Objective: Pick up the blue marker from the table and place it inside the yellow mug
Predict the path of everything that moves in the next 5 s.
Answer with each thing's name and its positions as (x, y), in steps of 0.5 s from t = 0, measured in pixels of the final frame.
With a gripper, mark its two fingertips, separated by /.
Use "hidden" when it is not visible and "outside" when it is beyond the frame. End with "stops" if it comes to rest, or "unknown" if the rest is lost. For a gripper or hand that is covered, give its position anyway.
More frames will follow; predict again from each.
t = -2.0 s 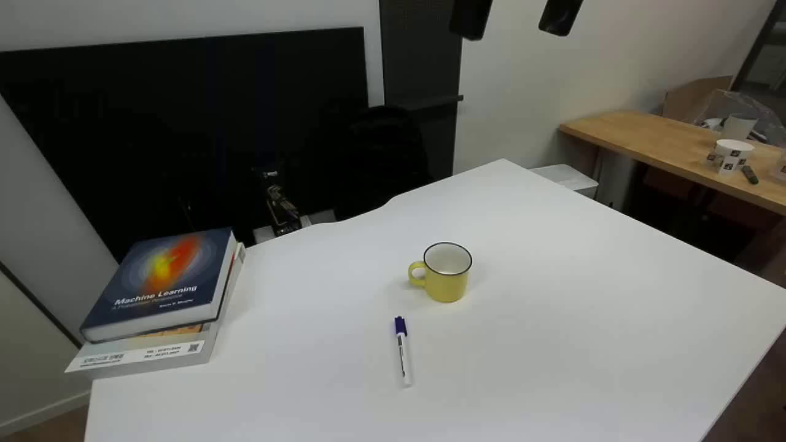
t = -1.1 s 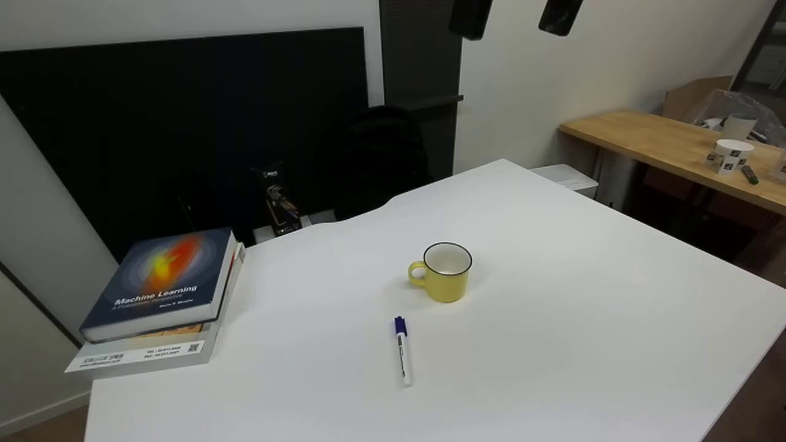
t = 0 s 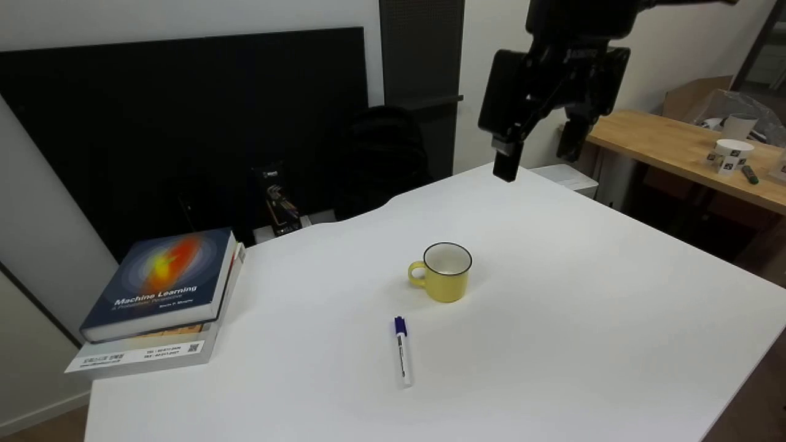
gripper: (560, 159)/(503, 175) (514, 191)/(464, 204) (452, 221)/(403, 235) (424, 251)/(373, 266) (410, 284)/(357, 298) (412, 311)/(358, 325) (414, 314)/(361, 329) (427, 334)/(375, 350) (432, 353)/(382, 365) (421, 361)/(379, 367) (407, 360)/(390, 362)

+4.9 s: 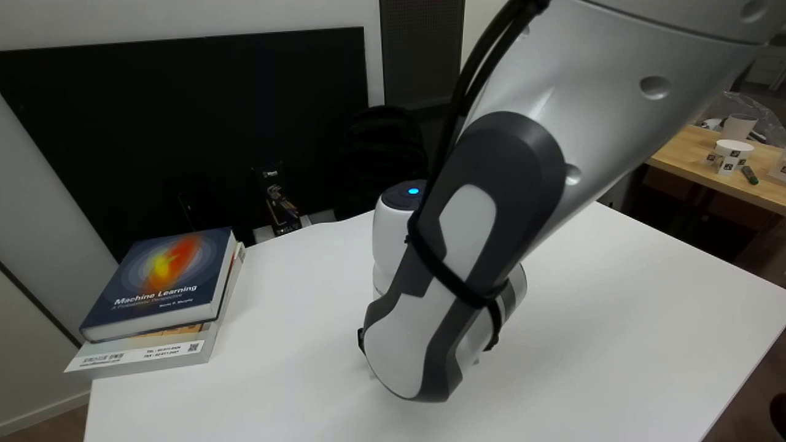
white marker with blue cap: hidden (416, 340) (414, 321) (398, 299) (394, 275) (411, 257) (437, 255) (444, 265) stops
gripper: (408, 361)/(388, 363) (417, 348)/(406, 350) (420, 324)/(408, 326) (403, 306)/(392, 307) (393, 283)/(382, 285) (418, 264)/(406, 266) (446, 264)/(434, 264) (450, 277)/(437, 275) (449, 281)/(438, 278) (445, 278)/(434, 273) (455, 288)/(427, 277)

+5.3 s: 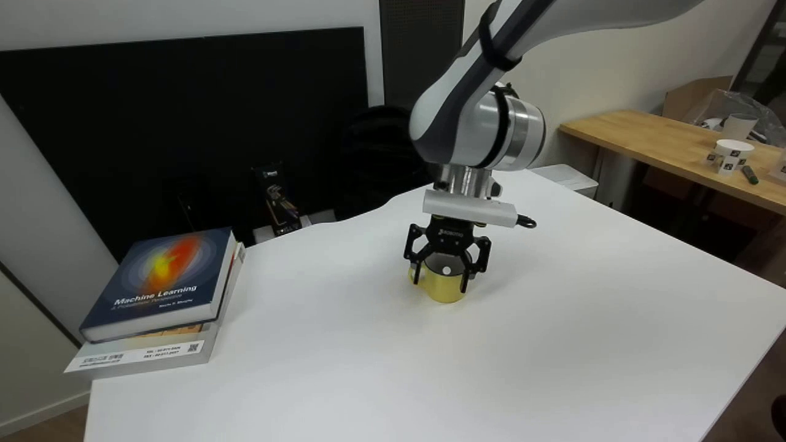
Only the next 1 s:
gripper: (460, 290)/(418, 283) (427, 269)/(378, 274) (408, 256)/(361, 274)

